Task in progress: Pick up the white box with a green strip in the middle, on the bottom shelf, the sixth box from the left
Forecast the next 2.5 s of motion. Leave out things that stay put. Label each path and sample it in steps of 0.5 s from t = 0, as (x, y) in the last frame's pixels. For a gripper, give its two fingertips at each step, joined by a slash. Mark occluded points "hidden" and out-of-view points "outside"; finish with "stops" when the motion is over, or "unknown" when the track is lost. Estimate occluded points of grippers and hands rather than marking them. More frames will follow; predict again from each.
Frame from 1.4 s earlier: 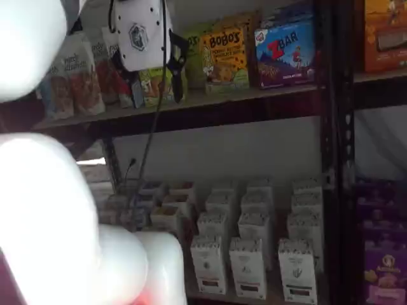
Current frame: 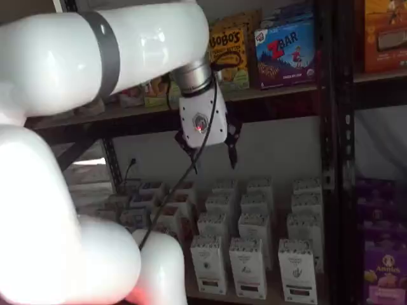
gripper: (201, 166)/(233, 161) (222, 206)/(253, 201) (238, 235)/(267, 234) (248, 242)/(276, 240) (260, 244)/(286, 242) (272, 242)/(298, 241)

